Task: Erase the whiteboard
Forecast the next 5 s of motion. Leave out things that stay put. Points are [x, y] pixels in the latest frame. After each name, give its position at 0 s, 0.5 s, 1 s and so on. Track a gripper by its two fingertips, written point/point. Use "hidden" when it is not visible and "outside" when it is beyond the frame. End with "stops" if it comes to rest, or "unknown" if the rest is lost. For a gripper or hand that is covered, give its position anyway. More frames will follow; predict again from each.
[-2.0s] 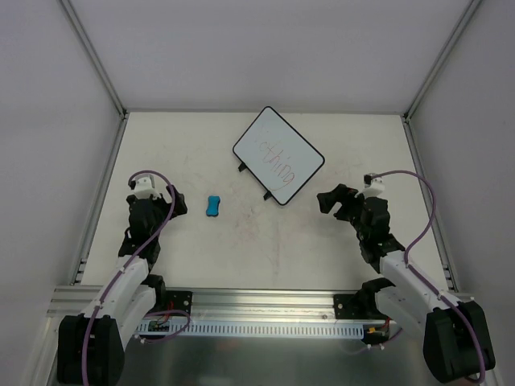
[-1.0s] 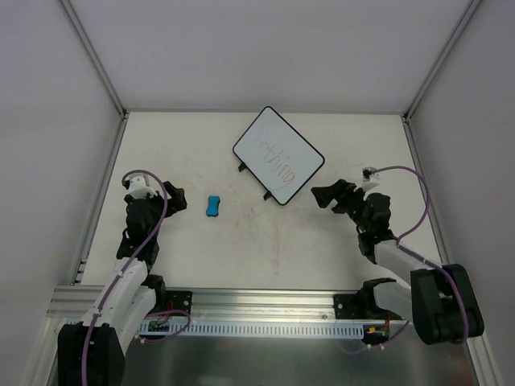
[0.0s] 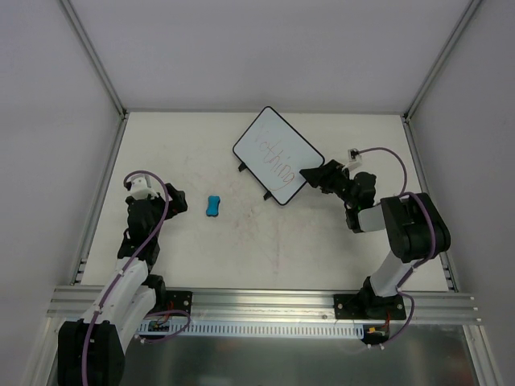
blue eraser: [213, 206] [213, 206] [213, 206] [213, 206] [213, 206] [213, 206] [213, 206] [213, 206] [212, 205] [211, 204] [221, 177]
left gripper: [168, 184]/[153, 192] [170, 184]/[155, 192] [177, 180]/[161, 188] [187, 170]/[171, 178] [204, 166]/[186, 170] [221, 174]/[203, 173] [226, 179]/[211, 177] [224, 182]/[210, 179] [223, 184]/[209, 183] [220, 188]/[208, 186] [228, 164]/[216, 164]
right gripper: [299, 170]/[312, 187] [301, 169]/[312, 185] [301, 168]/[311, 182] [302, 169]/[308, 178] [303, 170]/[306, 175] stops

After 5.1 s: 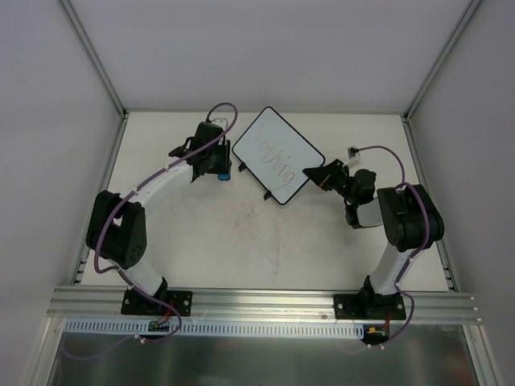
blue eraser: [224, 170] [244, 134] [258, 121] [265, 124] [268, 129] [254, 134] [248, 140] [261, 142] [280, 145] [280, 147] [264, 151]
left gripper: [229, 158]/[218, 158] [248, 123]/[238, 125] [261, 112]/[250, 115] [269, 115]/[258, 117] [272, 120]/[261, 121] [257, 125]/[247, 128] [250, 130]/[240, 134] [265, 133]/[255, 134] [286, 138]/[275, 136] [285, 139]/[275, 138] [267, 142]/[256, 144]

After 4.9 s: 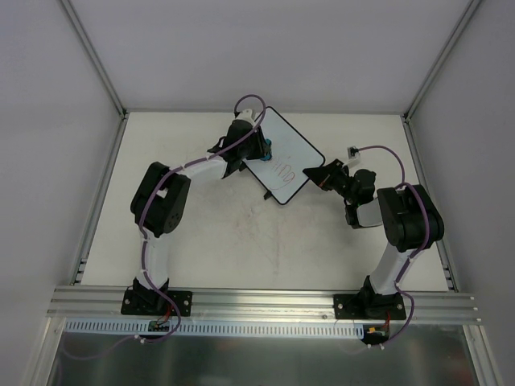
blue eraser: [265, 150] [261, 155] [266, 158] [287, 164] [286, 166] [266, 166] [269, 166] [284, 174] [298, 182] [296, 183] [291, 181]
left gripper: [268, 141]/[257, 143] [263, 146]/[253, 149] [270, 149]/[260, 150] [292, 157]/[282, 155] [291, 158]/[281, 157] [268, 156]/[258, 160] [272, 157]/[262, 158] [289, 167]/[279, 164] [303, 175]/[293, 172] [300, 174]/[290, 173] [293, 172]/[283, 173]

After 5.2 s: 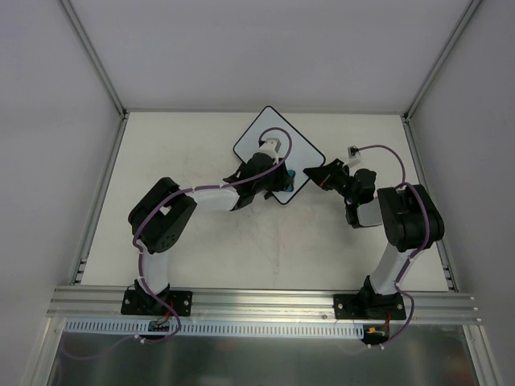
blue eraser: [289, 181] [284, 180] [277, 180] [267, 176] [261, 173] hidden hidden hidden hidden hidden hidden
left gripper: [291, 171]/[280, 174] [286, 171]/[275, 174] [280, 171]/[269, 173] [271, 167]/[260, 170] [267, 163]/[256, 165] [267, 166]/[257, 167] [268, 167]/[258, 166] [272, 165]/[261, 163] [276, 165]/[265, 163] [281, 168]/[271, 165] [283, 167]/[273, 164]

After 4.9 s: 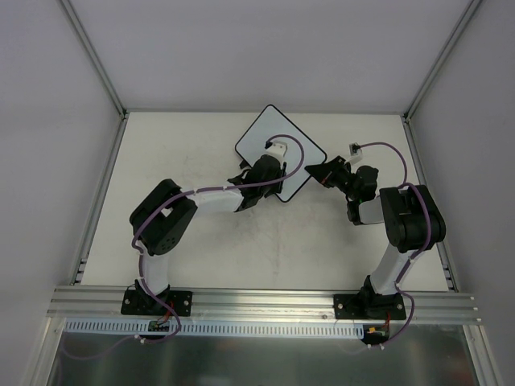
left gripper: [285, 170]/[274, 166] [277, 157]/[266, 155] [277, 159]/[266, 157] [276, 166]/[266, 163] [280, 168]/[269, 165] [281, 168]/[271, 165] [285, 168]/[275, 165] [288, 167]/[277, 164] [277, 162]/[267, 159] [268, 162]/[258, 160] [235, 173]/[224, 173]

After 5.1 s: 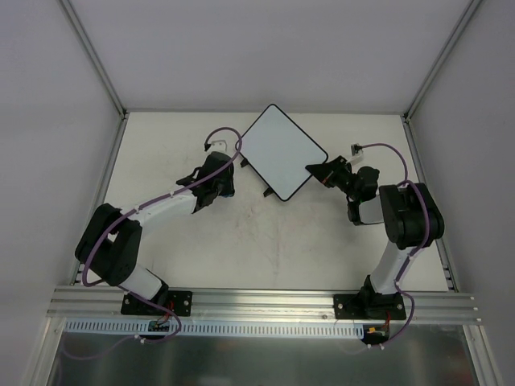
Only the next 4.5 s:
blue eraser: [226, 187] [218, 199] [219, 203] stops
left gripper: [230, 175]/[220, 175] [221, 184]/[210, 186] [224, 171]/[207, 174] [224, 172]/[205, 174] [223, 173]/[204, 175] [217, 171]/[199, 175] [207, 174]/[190, 179] [198, 181]/[181, 187] [197, 185]/[180, 190] [196, 187]/[179, 191]
right gripper: [305, 166]/[307, 170] [304, 166]/[307, 170] [302, 167]/[307, 173] [300, 170]/[308, 179] [297, 174]/[311, 189] [299, 177]/[313, 194] [308, 179]/[321, 201] [321, 190]/[330, 215] [325, 204]/[331, 227] [325, 207]/[331, 229]

